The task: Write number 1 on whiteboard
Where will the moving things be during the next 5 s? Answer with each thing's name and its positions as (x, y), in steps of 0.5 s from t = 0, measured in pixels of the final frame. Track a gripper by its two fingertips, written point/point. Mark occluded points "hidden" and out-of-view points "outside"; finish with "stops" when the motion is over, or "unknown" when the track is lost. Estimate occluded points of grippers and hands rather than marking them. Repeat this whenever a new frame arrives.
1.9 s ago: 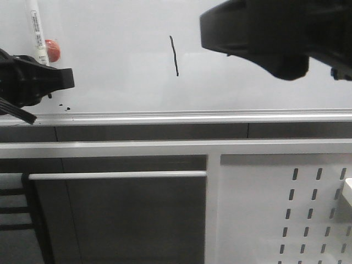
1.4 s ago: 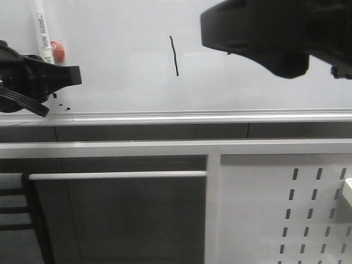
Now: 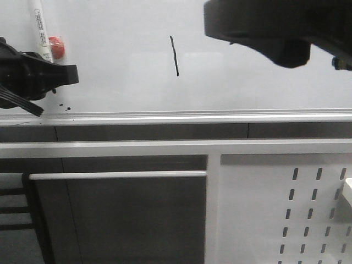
white marker with red magnet: (45, 43) (45, 51) stops
robot's left gripper: (62, 73)/(68, 73) (61, 81)/(67, 80) (60, 82)/(67, 81) (55, 79)/(66, 77) (57, 81)/(67, 80) (61, 81)/(68, 80) (61, 79)/(68, 78) (56, 77)/(72, 76) (53, 78)/(77, 76) (18, 76)/(45, 75) outside
robot's right gripper: (244, 7)/(279, 4) (244, 7)/(279, 4) (244, 7)/(279, 4) (244, 7)/(279, 4) (244, 7)/(279, 4) (243, 7)/(278, 4) (243, 7)/(278, 4) (243, 7)/(278, 4) (243, 7)/(278, 4) (243, 7)/(278, 4) (274, 1)/(304, 4)

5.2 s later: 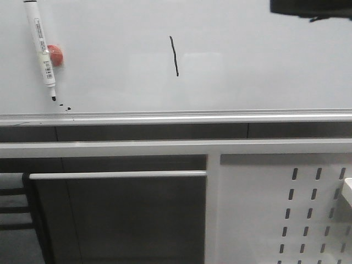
robot's left gripper: outside outside outside outside (12, 182)/(12, 182) (13, 139)/(13, 139) outside outside stops

